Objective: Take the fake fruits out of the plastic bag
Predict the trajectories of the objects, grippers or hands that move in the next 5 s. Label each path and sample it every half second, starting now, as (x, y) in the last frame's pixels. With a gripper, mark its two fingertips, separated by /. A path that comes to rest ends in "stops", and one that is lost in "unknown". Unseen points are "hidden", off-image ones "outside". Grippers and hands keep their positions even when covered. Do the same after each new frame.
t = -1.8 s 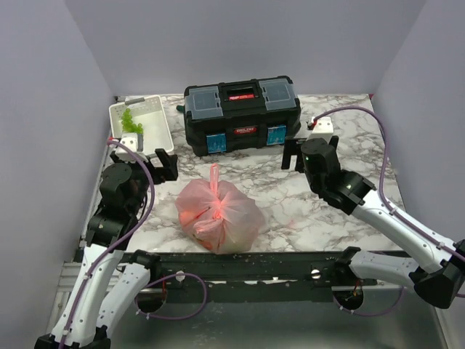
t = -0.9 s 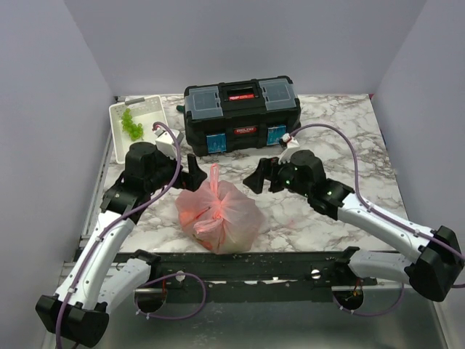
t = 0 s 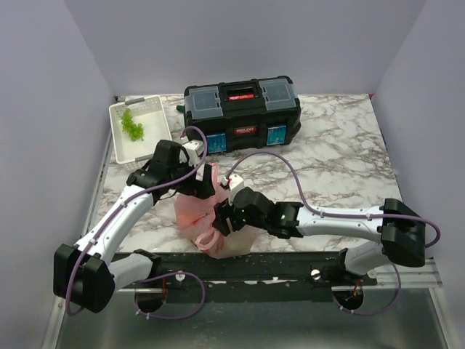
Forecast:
pink plastic bag: (217, 216) (218, 215) (220, 214) (222, 212) (222, 213) (223, 214) (224, 213) (224, 209) stops
robot's left gripper: (195, 185)/(215, 192) (204, 190)/(217, 196) (212, 197)/(214, 198) (210, 185)/(210, 185) (209, 185)/(224, 195) (214, 197)/(224, 204) (217, 195)/(217, 195) (207, 184)/(207, 184) (210, 185)/(210, 185) stops
robot's right gripper: (214, 222)/(227, 211) (226, 215)/(229, 213) (228, 211)/(232, 209) (235, 210)/(238, 209) (235, 211)/(237, 209) (231, 211)/(233, 210) (233, 210)/(233, 210) (250, 204)/(250, 204) (246, 203)/(250, 201) (224, 201)/(232, 196) (231, 201)/(239, 196)

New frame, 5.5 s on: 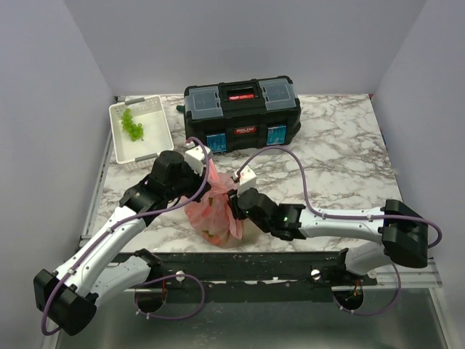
pink plastic bag: (221, 209) (227, 208) (233, 209) (232, 210) (231, 210) (229, 210) (228, 209) stops
robot's left gripper: (212, 187)/(212, 187) (208, 183)/(208, 183) (209, 174)/(223, 184) (232, 178)/(243, 192) (228, 184)/(229, 185) (214, 179)/(214, 179) (206, 179)/(206, 179) (211, 181)/(211, 181) (212, 181)/(212, 181) (213, 181)/(213, 181) (208, 183)/(208, 183)
robot's right gripper: (229, 201)/(236, 197) (257, 195)/(257, 195) (262, 194)/(262, 194) (260, 195)/(260, 195) (256, 198)/(256, 198) (256, 199)/(256, 199) (256, 201)/(260, 200) (229, 194)/(239, 189) (224, 193)/(233, 188) (229, 189)/(229, 189) (237, 193)/(237, 193)

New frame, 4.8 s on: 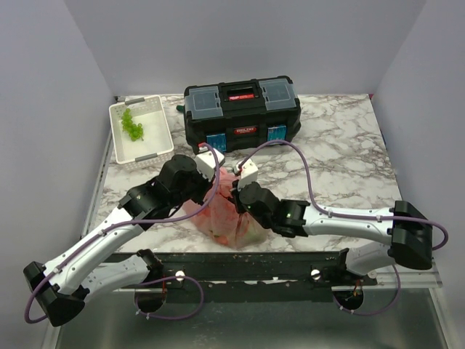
robot's left gripper: (213, 185)/(213, 185) (202, 179)/(202, 179) (196, 176)/(196, 176) (193, 177)/(193, 177) (192, 174)/(192, 174) (202, 178)/(202, 178) (205, 181)/(205, 181) (204, 180)/(207, 182) (213, 161)/(230, 178) (228, 160)/(243, 182) (231, 161)/(236, 171)
robot's right gripper: (231, 191)/(231, 191) (251, 192)/(251, 192) (271, 193)/(271, 193) (283, 200)/(283, 200) (272, 199)/(272, 199) (259, 183)/(283, 184) (270, 175)/(290, 182) (273, 174)/(275, 174) (270, 173)/(270, 173) (271, 177)/(271, 177) (273, 177)/(273, 177)

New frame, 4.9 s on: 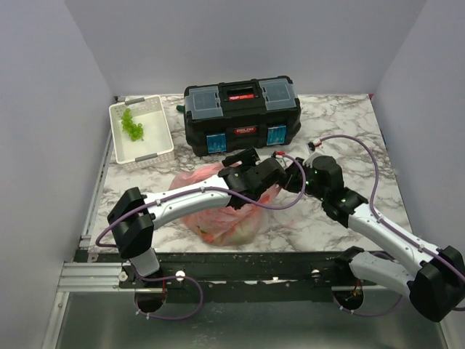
pink plastic bag: (224, 204) (226, 206) (230, 185) (259, 164) (265, 175) (262, 175) (263, 176) (260, 177) (258, 183) stops
round red fake fruit: hidden hidden hidden hidden (274, 178) (269, 180) (268, 180) hidden hidden hidden (264, 186)
yellow fake fruit: hidden hidden hidden hidden (274, 197) (272, 198) (272, 198) hidden (252, 196) stops
robot's left gripper: (229, 159)/(239, 176) (221, 149)/(221, 149) (224, 108)/(224, 108) (238, 105)/(238, 105) (214, 152)/(214, 152) (203, 153)/(203, 153) (202, 151)/(202, 151) (204, 152)/(204, 152) (202, 153)/(202, 153) (192, 158)/(207, 160) (215, 173)/(226, 183)
robot's right gripper: (272, 177)/(272, 177) (281, 176)/(281, 176) (294, 149)/(294, 149) (313, 126)/(313, 126) (279, 192)/(281, 193) (275, 177)/(289, 179) (270, 138)/(289, 139) (251, 176)/(260, 175) (251, 215)/(258, 215) (244, 204)/(256, 203) (249, 202)/(262, 200)

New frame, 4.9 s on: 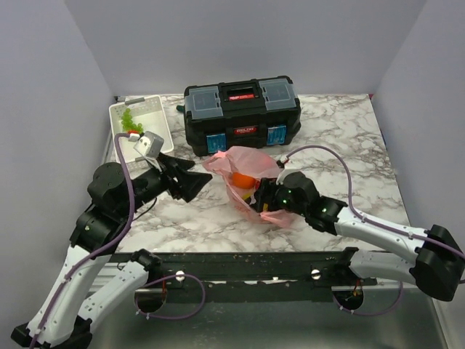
orange fake fruit: (243, 178) hidden hidden hidden hidden hidden (248, 182) (243, 177) (238, 183) (235, 183) (234, 182)
robot's left gripper: (197, 163)/(213, 174) (250, 189)/(262, 197) (249, 194)/(255, 198) (239, 208)/(246, 211) (240, 207)/(248, 210) (240, 207)/(248, 211) (240, 207)/(249, 210) (237, 210)/(247, 214) (236, 211)/(250, 218) (234, 195)/(251, 207) (222, 192)/(239, 205)
robot's right gripper: (246, 201)/(260, 199) (256, 201)/(266, 201) (261, 202)/(271, 202) (248, 192)/(265, 187) (246, 182)/(262, 169) (252, 195)/(266, 180) (260, 178)/(272, 170) (264, 145)/(264, 145) (253, 146)/(272, 139) (253, 164)/(279, 159) (239, 206)/(257, 191)

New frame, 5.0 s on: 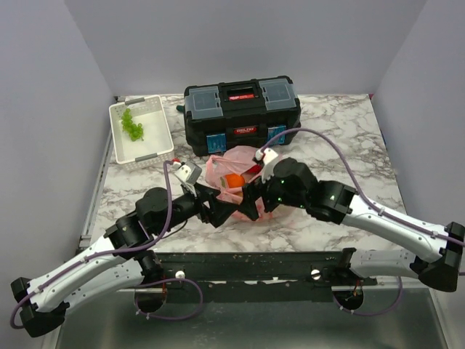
pink plastic bag: (255, 183) (256, 184) (252, 179) (251, 179) (255, 184) (256, 185) (258, 185) (257, 186) (256, 187) (256, 191) (261, 191)
dark fake grapes: hidden hidden hidden (266, 170) (267, 171) (267, 172) (267, 172) (267, 172) (269, 174) (273, 180) (275, 181)
robot's left gripper: (222, 192)/(239, 205) (211, 199)/(230, 208) (238, 207)/(251, 219) (256, 194)/(267, 206) (263, 200)/(273, 210) (264, 203)/(273, 213) (262, 205)/(271, 216) (266, 202)/(274, 214) (259, 202)/(269, 216) (258, 204)/(271, 215) (259, 187)/(279, 193)
robot's right gripper: (238, 207)/(257, 191) (236, 197)/(256, 184) (265, 185)/(265, 185) (265, 204)/(265, 204) (261, 227)/(280, 222) (273, 175)/(301, 179) (265, 176)/(290, 177) (257, 189)/(279, 186) (280, 182)/(280, 182) (284, 183)/(284, 183) (282, 185)/(282, 185)

